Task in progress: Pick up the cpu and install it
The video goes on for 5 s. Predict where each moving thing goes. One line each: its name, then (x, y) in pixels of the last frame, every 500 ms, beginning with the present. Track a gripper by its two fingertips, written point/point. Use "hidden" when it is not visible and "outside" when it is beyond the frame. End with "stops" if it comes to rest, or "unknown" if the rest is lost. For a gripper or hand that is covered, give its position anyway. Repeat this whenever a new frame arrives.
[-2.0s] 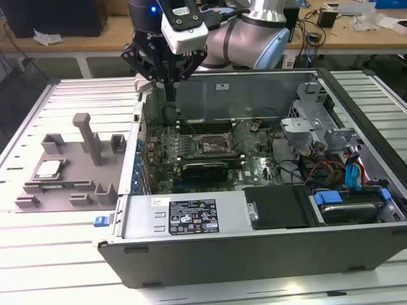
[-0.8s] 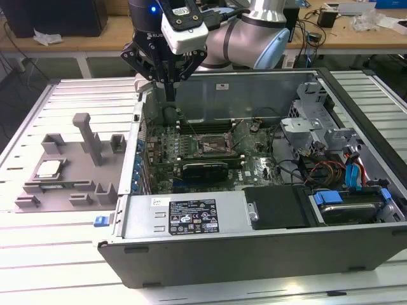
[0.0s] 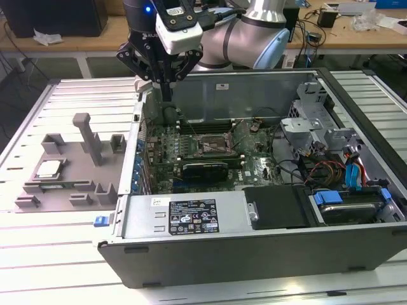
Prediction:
gripper: (170, 105)/(169, 105) (167, 105)/(166, 105) (163, 105)/(163, 105) (158, 105)/(158, 105) (152, 105)/(152, 105) (147, 106)/(147, 106) (141, 106)/(140, 106) (134, 106)/(134, 106) (129, 106)/(128, 106) (122, 107)/(121, 107) (112, 107)/(111, 107)

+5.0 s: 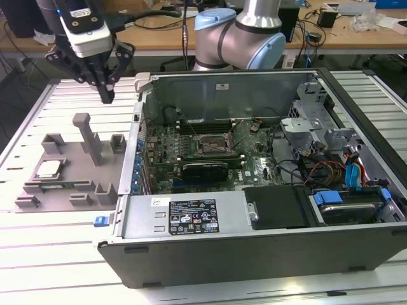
gripper: (112, 107)/(111, 107) (104, 108)/(103, 108) (95, 108)/(95, 108) (87, 108)/(86, 108) (77, 109)/(77, 109) (66, 109)/(66, 109) (59, 110)/(58, 110) (52, 110)/(52, 110) (47, 115)/(46, 115) (46, 117)/(45, 117) (47, 119)/(47, 119)

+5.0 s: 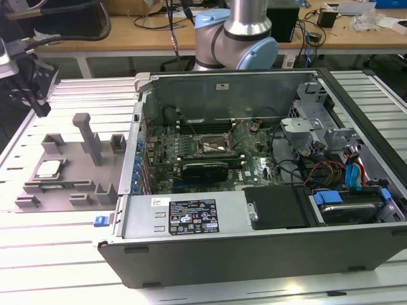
gripper: (47, 119)/(47, 119) (48, 122)/(48, 122) (49, 125)/(49, 125) (52, 130)/(51, 130) (52, 131)/(51, 131) (52, 131)/(52, 131) (52, 131)/(51, 131) (48, 131)/(48, 131) (46, 132)/(46, 132) (45, 133)/(45, 133) (44, 137)/(44, 137)

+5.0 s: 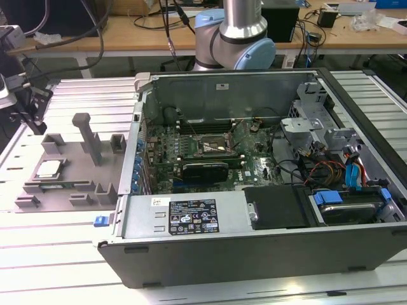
gripper: (44, 137)/(44, 137) (44, 139)/(43, 139) (44, 141)/(43, 141) (43, 143)/(43, 143) (42, 147)/(41, 147) (42, 151)/(42, 151) (42, 154)/(42, 154) (43, 157)/(42, 157) (44, 163)/(44, 163) (46, 166)/(46, 166) (48, 169)/(48, 169)

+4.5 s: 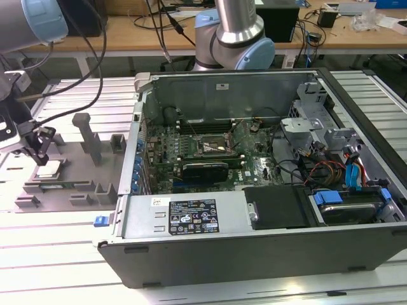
gripper: (46, 166)/(46, 166) (48, 169)/(48, 169) (49, 170)/(49, 170) (49, 171)/(49, 171) (50, 171)/(48, 171) (55, 170)/(42, 171) (60, 169)/(36, 170) (61, 170)/(36, 171) (62, 170)/(38, 171) stops

